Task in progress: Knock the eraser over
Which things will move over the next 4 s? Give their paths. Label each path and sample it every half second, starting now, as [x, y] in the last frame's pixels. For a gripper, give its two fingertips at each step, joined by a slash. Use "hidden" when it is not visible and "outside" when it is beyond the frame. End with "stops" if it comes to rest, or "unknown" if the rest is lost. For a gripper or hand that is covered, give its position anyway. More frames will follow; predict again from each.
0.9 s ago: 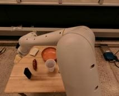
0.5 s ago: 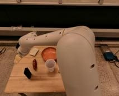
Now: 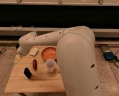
black eraser: [28, 73] [28, 73] [28, 73] [28, 73] [28, 73] [28, 73] [28, 73] [29, 73] [36, 75]
robot's right gripper: [16, 64]/[25, 53] [16, 64]/[25, 53] [16, 64]/[25, 53] [16, 64]/[25, 53] [14, 68]/[22, 56] [17, 70]/[24, 58] [22, 72]/[29, 60] [25, 72]/[32, 60] [29, 71]/[35, 59]

